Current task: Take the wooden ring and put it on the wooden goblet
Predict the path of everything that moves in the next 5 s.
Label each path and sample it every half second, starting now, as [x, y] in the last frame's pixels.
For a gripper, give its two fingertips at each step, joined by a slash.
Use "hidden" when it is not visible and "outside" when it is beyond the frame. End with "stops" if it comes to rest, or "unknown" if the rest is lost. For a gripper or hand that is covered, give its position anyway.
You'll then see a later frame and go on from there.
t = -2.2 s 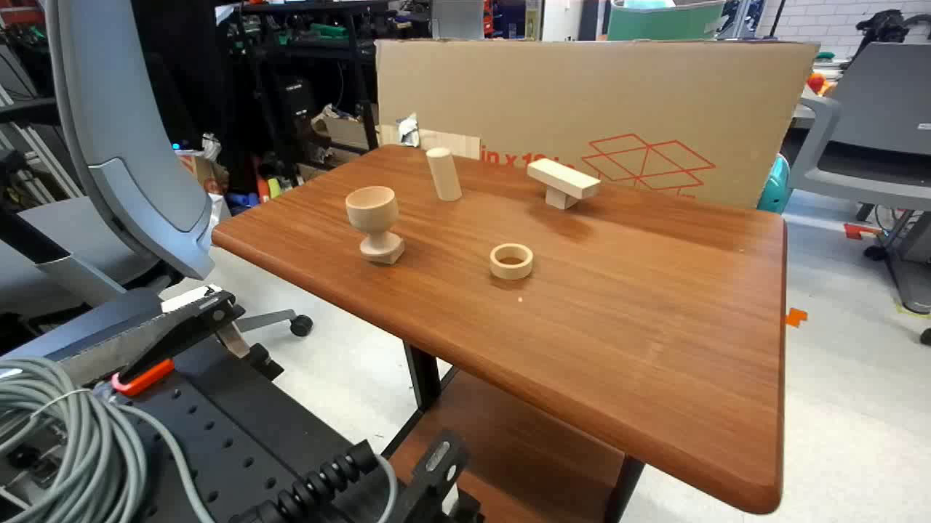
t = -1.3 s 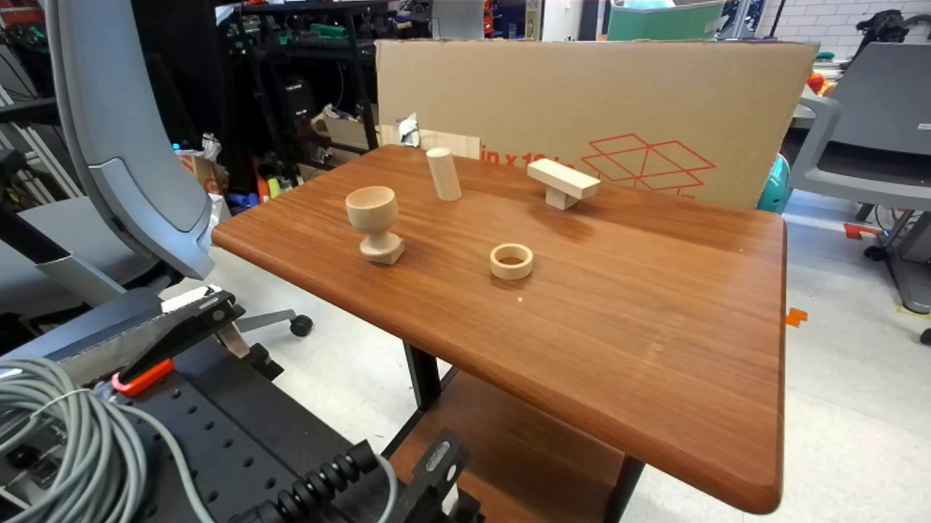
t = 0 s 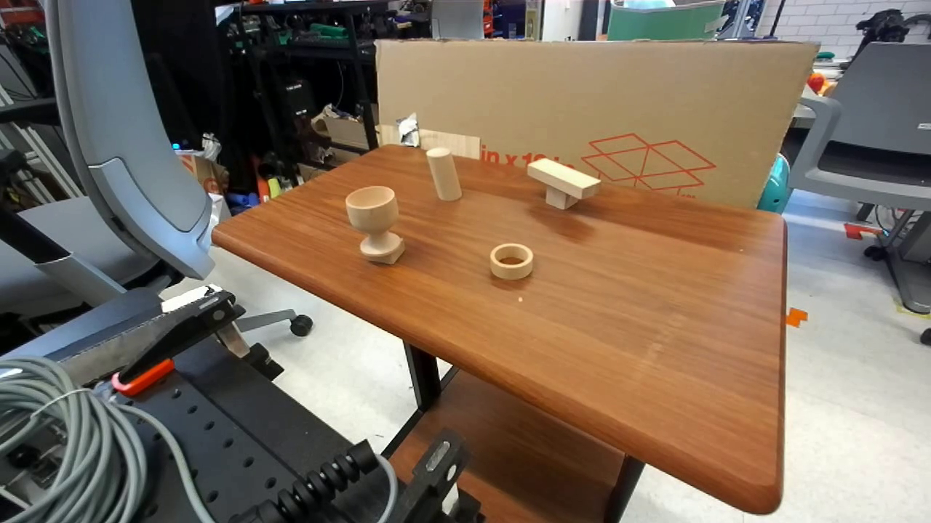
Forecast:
wooden ring: [511, 261] [511, 261] [511, 261] [511, 261] [511, 261] [511, 261] [511, 261] [511, 261] [511, 261] [507, 255] [487, 221]
black Robotiq gripper: outside outside [476, 129]/[596, 150] [468, 188]/[575, 213] [472, 228]/[577, 253] [476, 253]/[579, 276] [472, 259]/[572, 281] [468, 266]/[566, 287] [475, 271]/[551, 287] [480, 265]/[528, 274] [460, 231]/[508, 239]

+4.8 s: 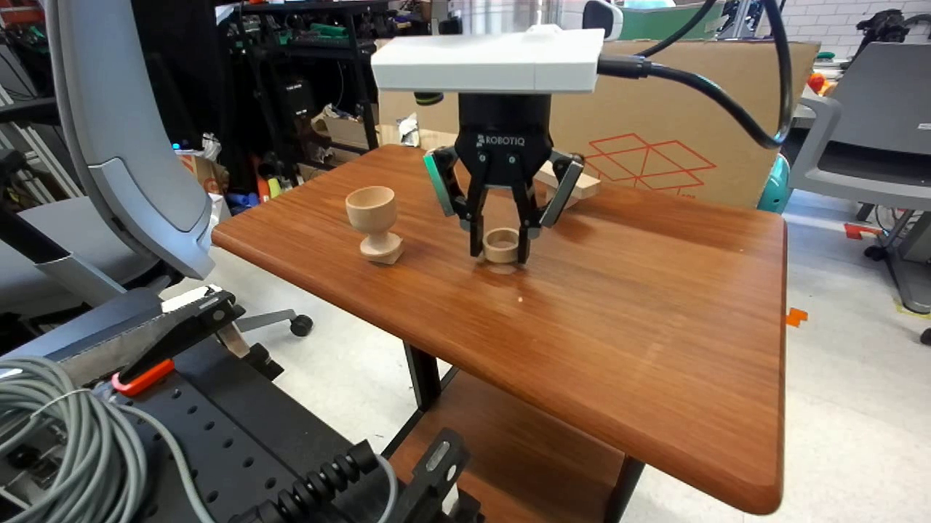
wooden ring: [502, 245] [465, 184] [431, 151] [403, 162] [374, 173] [363, 179] [370, 179] [372, 192] stops
black Robotiq gripper: [476, 256]/[522, 263] [436, 193]/[488, 202] [401, 160]/[456, 169] [373, 171]/[427, 179] [345, 182]/[399, 188] [334, 188]/[387, 193] [344, 189]/[392, 192] [344, 200]/[394, 203] [340, 199]/[389, 202] [335, 197]/[387, 200] [316, 183]/[406, 185]

